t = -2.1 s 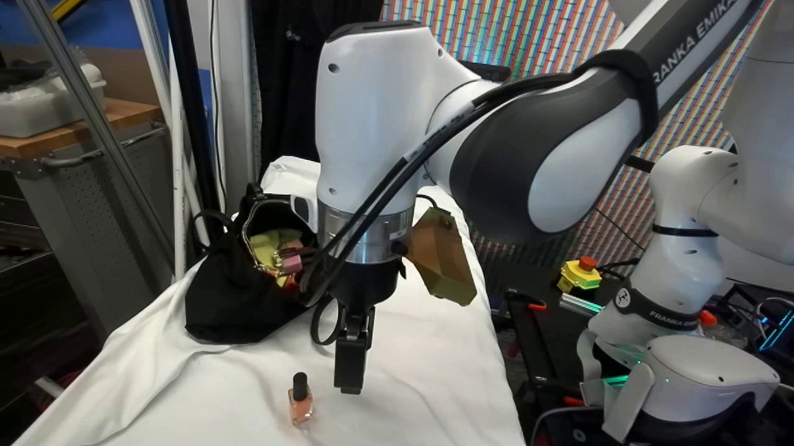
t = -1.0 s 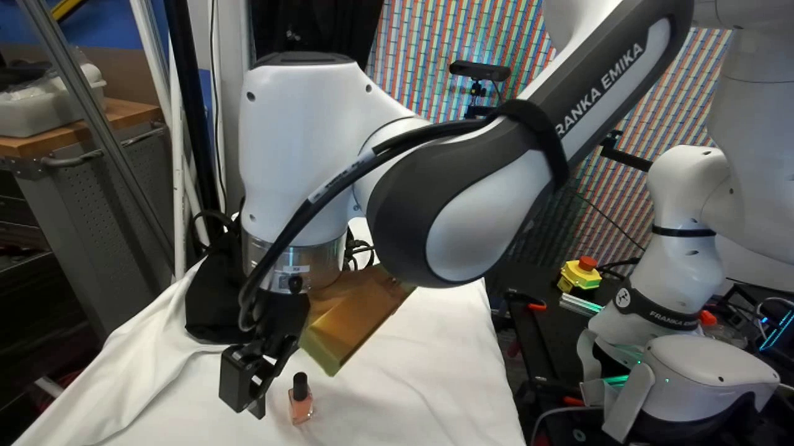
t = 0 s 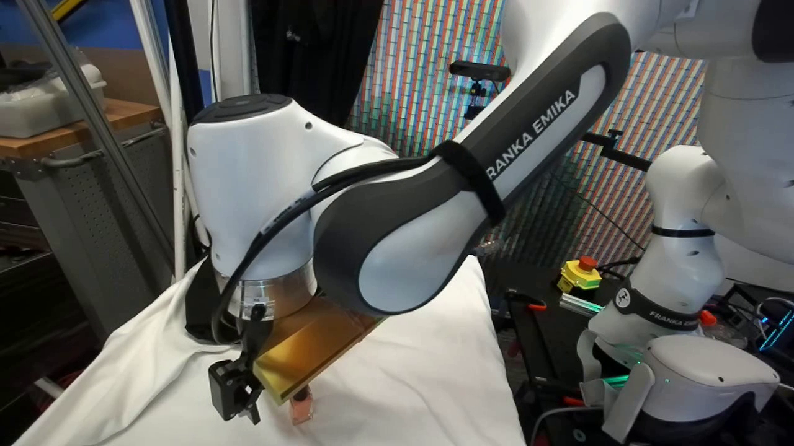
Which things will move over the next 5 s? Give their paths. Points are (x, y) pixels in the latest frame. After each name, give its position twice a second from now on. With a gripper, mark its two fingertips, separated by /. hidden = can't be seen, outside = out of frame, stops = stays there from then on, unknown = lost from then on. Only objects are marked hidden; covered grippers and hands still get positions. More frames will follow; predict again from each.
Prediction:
gripper: (314, 367)/(256, 413) (323, 367)/(269, 413) (326, 369)/(274, 412) (329, 373)/(278, 415) (327, 371)/(276, 414) (325, 371)/(274, 417) (330, 380)/(278, 429) (333, 380)/(283, 429) (334, 381)/(284, 431) (333, 383)/(286, 429) (322, 396)/(300, 418)

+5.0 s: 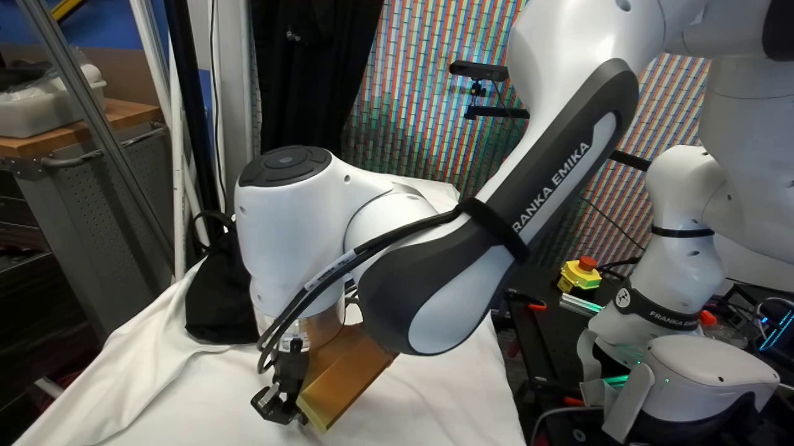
peach nail polish bottle: (299, 403) (300, 396) (301, 353) (305, 291) (306, 248) (301, 225) (290, 225) (280, 231) (270, 250) (268, 256) (268, 256)
gripper: (322, 396)/(300, 418) (321, 394)/(301, 414) (315, 365)/(294, 383) (317, 300)/(297, 313) (317, 257)/(299, 266) (311, 232)/(293, 240) (298, 235)/(281, 243) (289, 241)/(271, 249) (289, 237)/(258, 253) (296, 234)/(254, 255) (324, 243)/(287, 267)

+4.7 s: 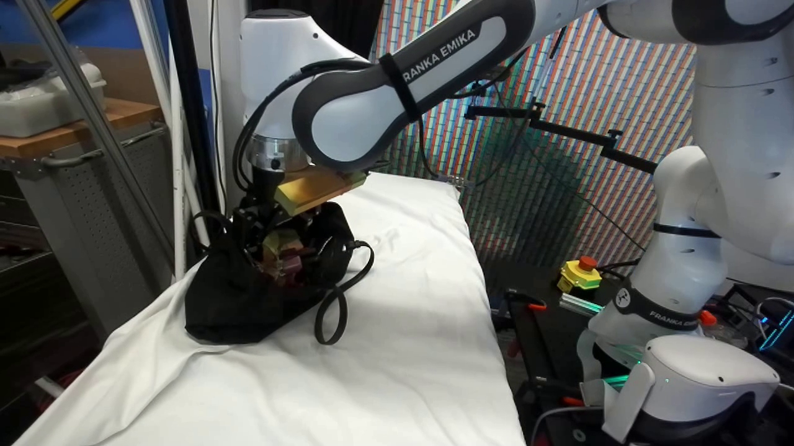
gripper: (301, 236)/(260, 258) (339, 250)/(302, 275) (396, 310)/(362, 351) (437, 372)/(407, 435) (428, 393)/outside (403, 404)/outside (375, 429)/outside outside outside outside outside

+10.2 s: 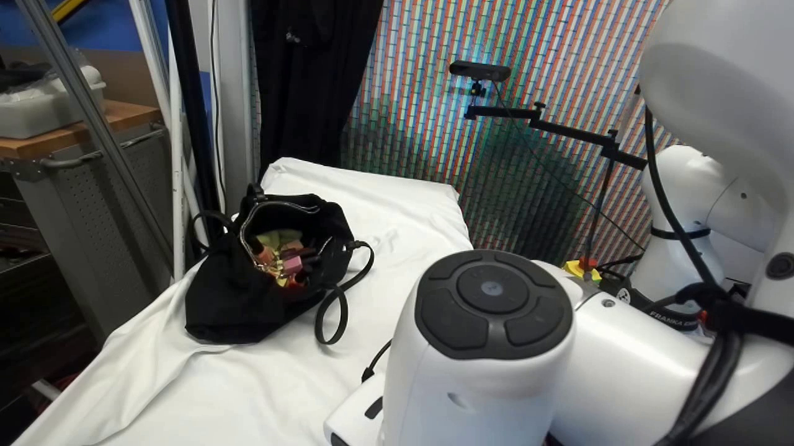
mauve nail polish bottle: hidden hidden hidden hidden hidden hidden (345, 361) (322, 291) (304, 247) (288, 235) (276, 242)
gripper: outside outside outside outside outside outside (345, 354)/(338, 379) (321, 289)/(311, 306) (305, 244)/(292, 257) (291, 234)/(278, 245) (280, 231)/(261, 246)

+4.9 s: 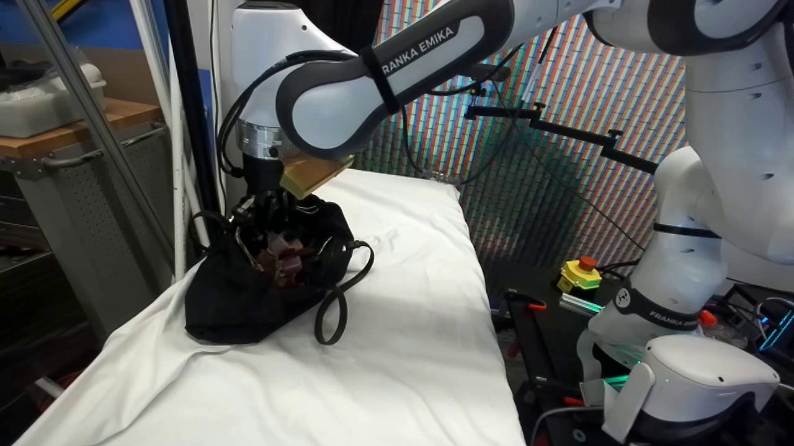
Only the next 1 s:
mauve nail polish bottle: (275, 240) (279, 254) (282, 267)
gripper: (280, 232)/(262, 246) (293, 225)/(265, 252) (347, 240)/(336, 271)

